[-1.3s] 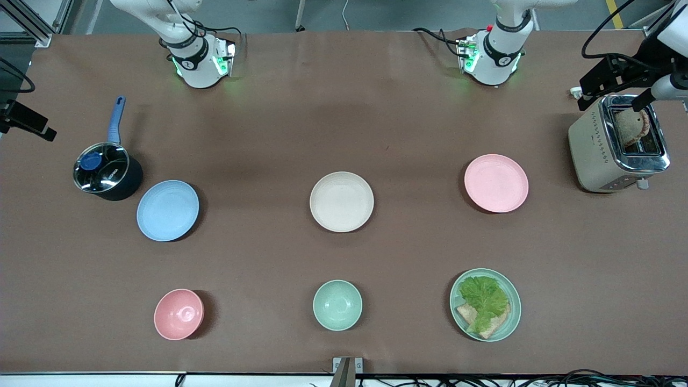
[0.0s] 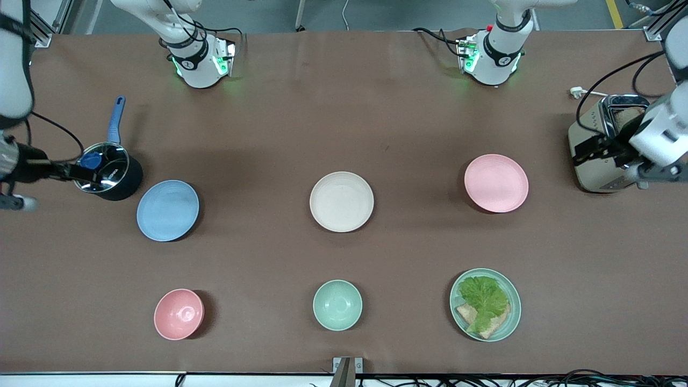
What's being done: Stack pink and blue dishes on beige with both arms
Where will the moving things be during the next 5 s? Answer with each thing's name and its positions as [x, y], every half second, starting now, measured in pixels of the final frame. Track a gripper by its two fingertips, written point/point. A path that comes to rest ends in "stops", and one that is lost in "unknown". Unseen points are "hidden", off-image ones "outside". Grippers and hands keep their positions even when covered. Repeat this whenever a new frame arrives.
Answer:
pink plate: [496, 183] [496, 183] [496, 183] [496, 183] [497, 187] [427, 171] [368, 172] [350, 182] [342, 193] [341, 200] [342, 200]
blue plate: [168, 210] [168, 210] [168, 210] [168, 210] [168, 210] [168, 211] [156, 214] [185, 216] [214, 216] [248, 211] [298, 202]
robot's left gripper: [575, 163]/[614, 163] [527, 190]/[556, 195] [519, 192]/[541, 197] [519, 181]/[527, 183] [526, 186]/[527, 187] [458, 175]/[459, 175] [395, 170]/[396, 170] [382, 179]/[384, 179] [369, 181]/[371, 181] [364, 195]/[386, 193] [436, 211]/[472, 212]
robot's right gripper: [69, 178]/[100, 181] [102, 205]/[125, 203] [124, 211]/[142, 208] [135, 209]/[150, 206] [143, 208]/[150, 206] [144, 208]/[146, 208] [126, 208]/[128, 208] [159, 207]/[161, 207] [188, 204]/[189, 205] [211, 199]/[213, 200] [275, 189]/[277, 189]

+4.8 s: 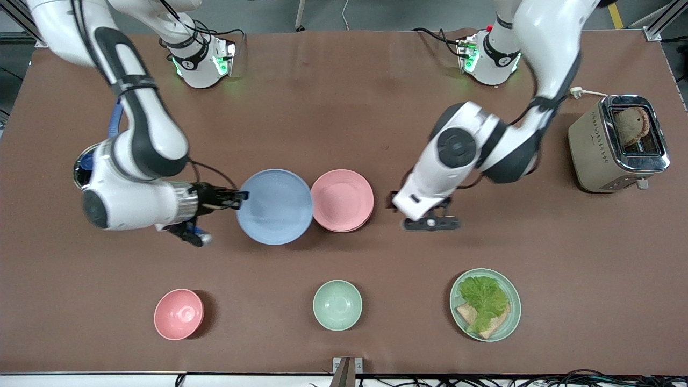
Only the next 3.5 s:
blue plate: [275, 206] [331, 196] [336, 196] [339, 192] [340, 196] stops
robot's left gripper: [393, 209]/[425, 208] [505, 192]/[546, 197] [578, 140]/[624, 142] [591, 123]/[639, 126] [609, 122]/[661, 125] [605, 121]/[656, 123] stops
robot's right gripper: [244, 194]/[246, 194] [305, 184]/[306, 184] [311, 183]/[313, 184] [313, 180]/[315, 181] [307, 181]/[319, 184] [205, 175]/[236, 182] [68, 165]/[107, 174] outside/[34, 135]

